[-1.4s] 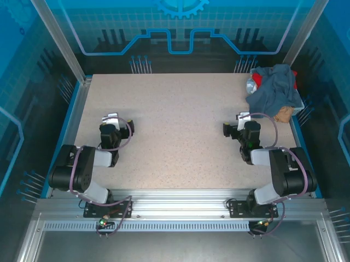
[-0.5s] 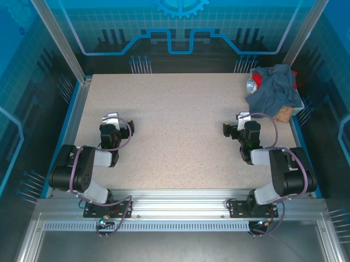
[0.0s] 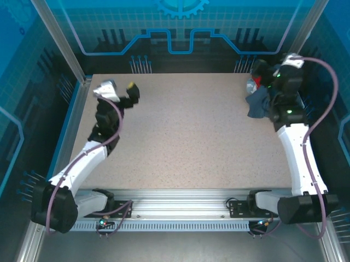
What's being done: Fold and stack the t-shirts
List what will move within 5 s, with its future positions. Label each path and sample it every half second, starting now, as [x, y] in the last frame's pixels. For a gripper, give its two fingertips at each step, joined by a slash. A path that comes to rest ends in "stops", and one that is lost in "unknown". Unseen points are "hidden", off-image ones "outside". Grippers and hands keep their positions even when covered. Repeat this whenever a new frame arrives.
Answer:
blue t-shirt: [274, 90] [273, 90] [272, 91] [251, 100] [216, 114] [181, 129] [166, 135] [165, 135] [164, 135] [150, 135] [150, 135]
robot's left gripper: [111, 89]/[131, 84] [160, 89]/[175, 85] [171, 95]/[185, 92] [169, 96]/[183, 93] [163, 97]/[179, 92] [131, 92]/[149, 83] [134, 129]/[149, 123] [149, 151]/[161, 144] [139, 139]/[143, 134] [130, 105]/[138, 97] [146, 151]/[156, 147]
robot's right gripper: [261, 64]/[283, 74] [268, 90]/[279, 100] [267, 92]/[269, 95] [277, 78]/[277, 78] [255, 42]/[255, 42] [161, 93]/[168, 94] [189, 127]/[199, 129] [209, 133]/[217, 135] [200, 148]/[200, 148] [179, 136]/[183, 137] [171, 116]/[177, 118]

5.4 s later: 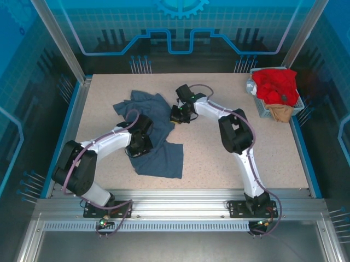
blue t-shirt: [150, 135] [162, 136] [173, 136] [184, 137] [182, 137] [180, 137] [178, 136] [180, 134] [180, 127] [179, 114] [178, 101]
robot's left gripper: [145, 153]/[145, 153] [149, 144]/[150, 144] [146, 141]/[152, 139] [164, 162]/[172, 162] [159, 160]/[163, 160] [149, 156]/[153, 155] [150, 150]/[156, 149] [161, 173]/[172, 175] [162, 173]/[164, 174] [141, 117]/[141, 117] [100, 65]/[100, 65]
robot's right gripper: [172, 121]/[172, 121] [192, 102]/[192, 102] [158, 107]/[165, 108] [202, 124]/[210, 127] [216, 143]/[223, 148] [206, 153]/[214, 157] [207, 158]/[210, 159] [212, 152]/[212, 152] [214, 149]/[214, 149] [222, 102]/[223, 102] [248, 66]/[248, 66]

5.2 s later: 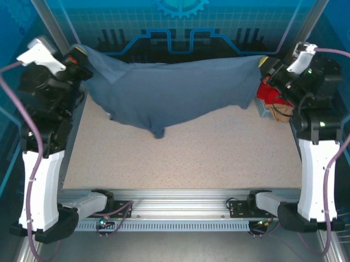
blue t-shirt: [168, 90] [171, 88] [171, 73] [159, 64] [164, 112] [175, 120] [176, 122] [178, 124] [176, 123] stops
robot's left gripper: [78, 48]/[78, 48] [98, 22]/[98, 22] outside [111, 78]/[112, 78] [147, 167]/[147, 166] [153, 166]/[153, 166] [144, 165]/[144, 165] [134, 166]/[143, 159] [136, 155]/[139, 152] [125, 138]/[128, 134] [122, 126]/[129, 121]
robot's right gripper: [263, 60]/[263, 60] [246, 43]/[246, 43] [249, 9]/[249, 9] [241, 60]/[241, 60] [232, 126]/[232, 126] [246, 145]/[246, 145] [249, 147]/[249, 147] [250, 144]/[258, 149] [234, 138]/[240, 141] [222, 133]/[228, 136] [222, 128]/[227, 131]

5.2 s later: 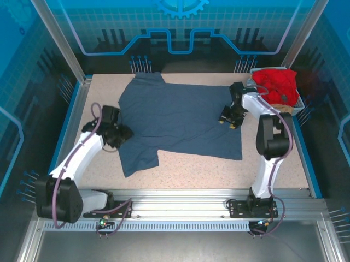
blue t-shirt: [174, 121] [174, 121] [174, 121] [174, 122] [174, 123] [176, 126] [176, 120] [176, 114] stops
robot's left gripper: [123, 141]/[130, 136] [124, 175]/[131, 169] [130, 169]/[131, 169] [130, 172]/[130, 171] [131, 175]/[131, 175] [135, 172]/[135, 172] [139, 133]/[139, 133] [138, 112]/[138, 112] [136, 107]/[136, 107] [137, 105]/[137, 105] [129, 110]/[134, 105]
robot's right gripper: [222, 123]/[229, 127] [213, 135]/[222, 139] [226, 145]/[234, 149] [238, 155]/[244, 160] [242, 159]/[242, 159] [247, 157]/[248, 158] [246, 143]/[246, 143] [244, 128]/[244, 128] [243, 124]/[243, 124] [241, 122]/[241, 122] [237, 116]/[243, 121]

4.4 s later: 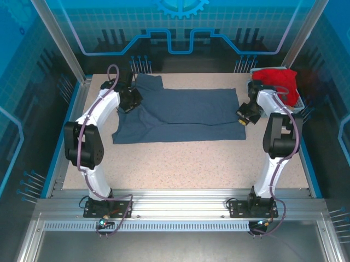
blue t-shirt: [176, 113] [176, 113] [176, 113] [175, 120] [174, 126] stops
robot's left gripper: [137, 105]/[137, 105] [129, 106]/[136, 101] [135, 131]/[135, 130] [131, 146]/[131, 146] [136, 144]/[139, 138] [145, 145]/[147, 140] [147, 134]/[147, 134] [157, 123]/[157, 123] [158, 120]/[165, 119] [142, 125]/[143, 125] [146, 112]/[146, 112]
robot's right gripper: [242, 123]/[242, 123] [236, 115]/[243, 120] [231, 132]/[233, 133] [231, 144]/[234, 145] [215, 133]/[223, 138] [203, 129]/[211, 133] [203, 129]/[210, 132] [204, 126]/[211, 130] [204, 128]/[211, 132] stops

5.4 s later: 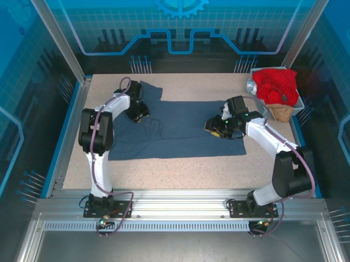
blue t-shirt: [173, 127] [173, 127] [173, 127] [173, 127] [173, 127] [173, 127] [174, 128] [175, 133] [176, 138] [175, 142] [175, 143]
robot's left gripper: [141, 120]/[146, 116] [162, 121]/[164, 121] [159, 124]/[163, 124] [159, 126]/[161, 126] [161, 125]/[161, 125] [164, 122]/[164, 122] [150, 127]/[154, 126] [136, 142]/[138, 140] [138, 153]/[140, 151] [131, 151]/[137, 147] [139, 99]/[146, 94]
robot's right gripper: [206, 129]/[212, 132] [202, 122]/[207, 126] [201, 123]/[206, 126] [201, 123]/[206, 126] [201, 123]/[206, 126] [201, 123]/[206, 127] [222, 131]/[226, 134] [224, 148]/[228, 151] [229, 162]/[234, 165] [227, 146]/[236, 151] [234, 116]/[242, 119]

